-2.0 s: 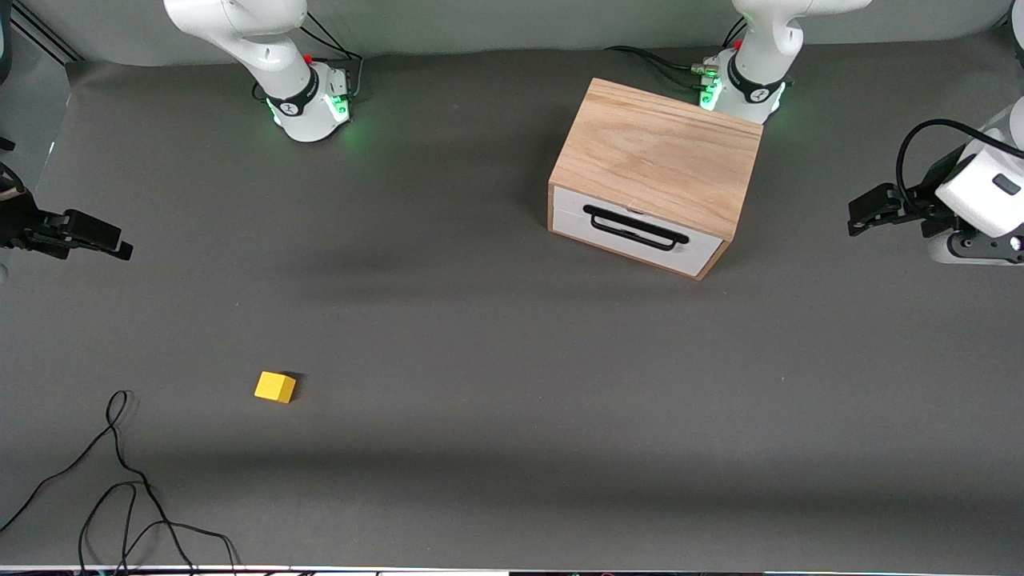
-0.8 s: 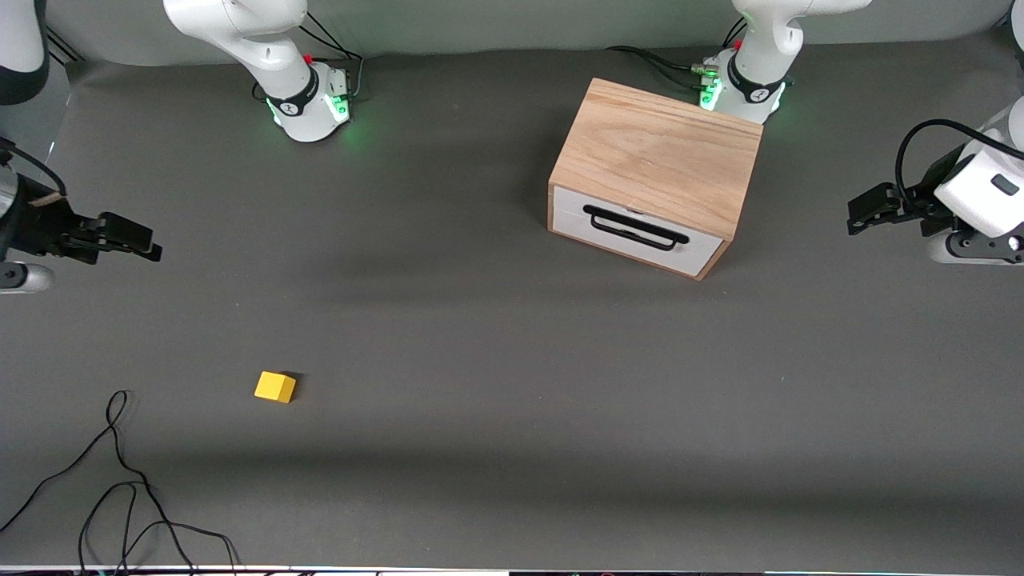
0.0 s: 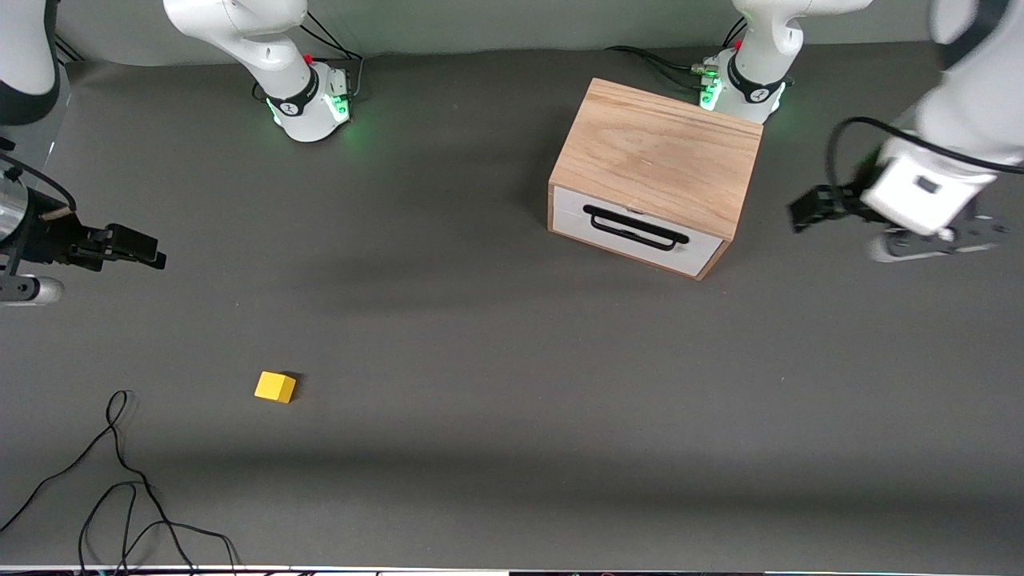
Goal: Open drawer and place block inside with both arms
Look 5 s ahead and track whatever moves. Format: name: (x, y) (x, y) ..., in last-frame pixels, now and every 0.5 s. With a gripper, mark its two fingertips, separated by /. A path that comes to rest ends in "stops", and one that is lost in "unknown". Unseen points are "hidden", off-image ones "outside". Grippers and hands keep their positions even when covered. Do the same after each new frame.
yellow block: (275, 386) (275, 386) (275, 386) (275, 386) (276, 386) (277, 387) (279, 387) (272, 380) (243, 361) (214, 342) (208, 327)
white-fronted drawer with black handle: (648, 203) (648, 203) (648, 203) (648, 203) (648, 203) (648, 203) (648, 203) (647, 206) (643, 214) (640, 223) (635, 233)
robot's left gripper: (792, 226)/(856, 215) (682, 206)/(734, 175) (628, 198)/(664, 153) (640, 243)/(664, 193) (630, 275)/(647, 227) (620, 275)/(638, 231) (617, 273)/(635, 231) (616, 277)/(635, 235) (615, 282)/(633, 241) (605, 303)/(624, 262) (595, 323)/(614, 281)
robot's right gripper: (105, 265)/(162, 264) (133, 300)/(187, 299) (183, 349)/(231, 350) (218, 369)/(262, 370) (232, 382)/(274, 385) (243, 391)/(282, 396) (252, 391)/(289, 396) (269, 393)/(292, 395) (248, 389)/(273, 392) (208, 364)/(235, 367) (191, 310)/(220, 310)

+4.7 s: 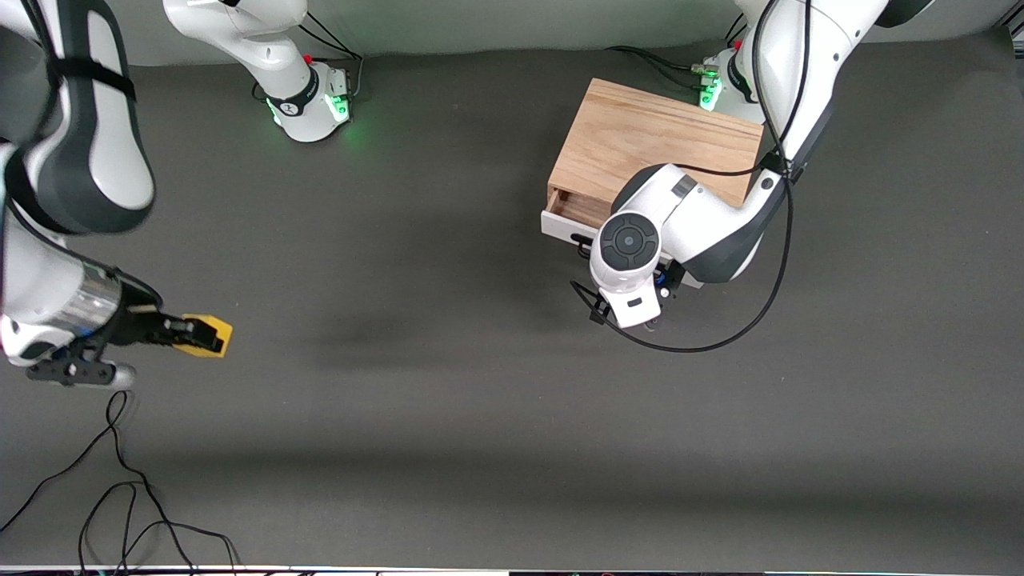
yellow block: (205, 336) (210, 322) (215, 309) (220, 295) (289, 283) (362, 270) (435, 255) (507, 239) (579, 223) (580, 237) (580, 242)
white-fronted drawer with black handle: (638, 226) (634, 236) (629, 246) (624, 257) stops
robot's left gripper: (603, 308)/(622, 266) (593, 328)/(612, 286) (588, 339)/(608, 297) (582, 359)/(601, 317) (656, 357)/(686, 312) (823, 276)/(883, 251) (862, 230)/(932, 224) (869, 213)/(940, 219) (861, 220)/(930, 224) (853, 220)/(922, 225) (853, 226)/(922, 232)
robot's right gripper: (193, 348)/(221, 350) (200, 305)/(229, 306) (205, 305)/(234, 306) (206, 305)/(235, 306) (230, 300)/(259, 301) (335, 280)/(366, 284) (463, 251)/(492, 258) (533, 220)/(561, 228) (567, 223)/(594, 230) (569, 236)/(595, 244) (566, 243)/(590, 252)

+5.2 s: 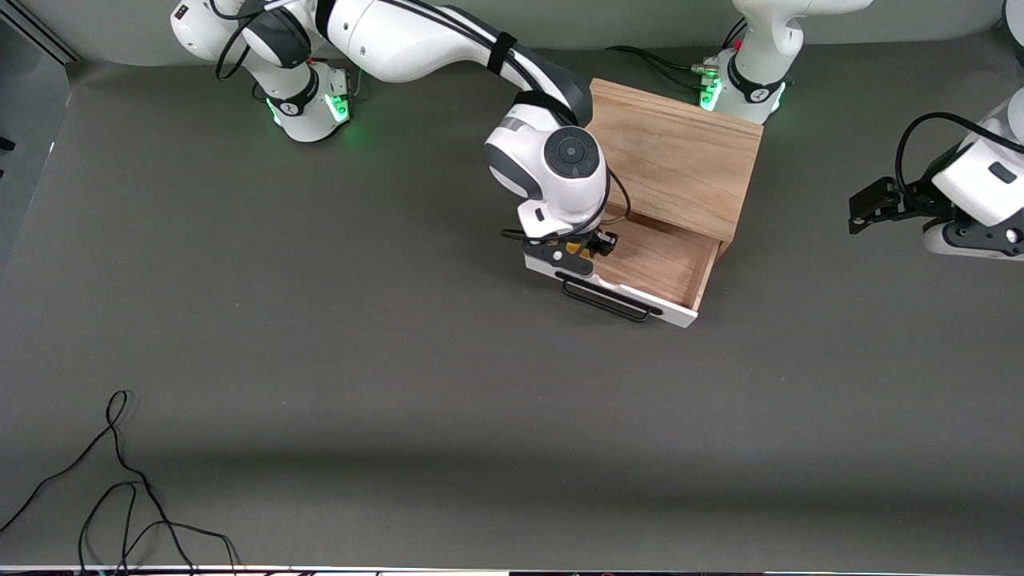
robot's right gripper: (567, 243)/(591, 253) (557, 242)/(598, 256) (562, 229)/(607, 244) (503, 196)/(558, 210) (320, 198)/(385, 203) (161, 237)/(230, 231) (163, 269)/(229, 264) (150, 272)/(215, 268) (110, 267)/(169, 266) (91, 260)/(147, 261) (82, 248)/(142, 248)

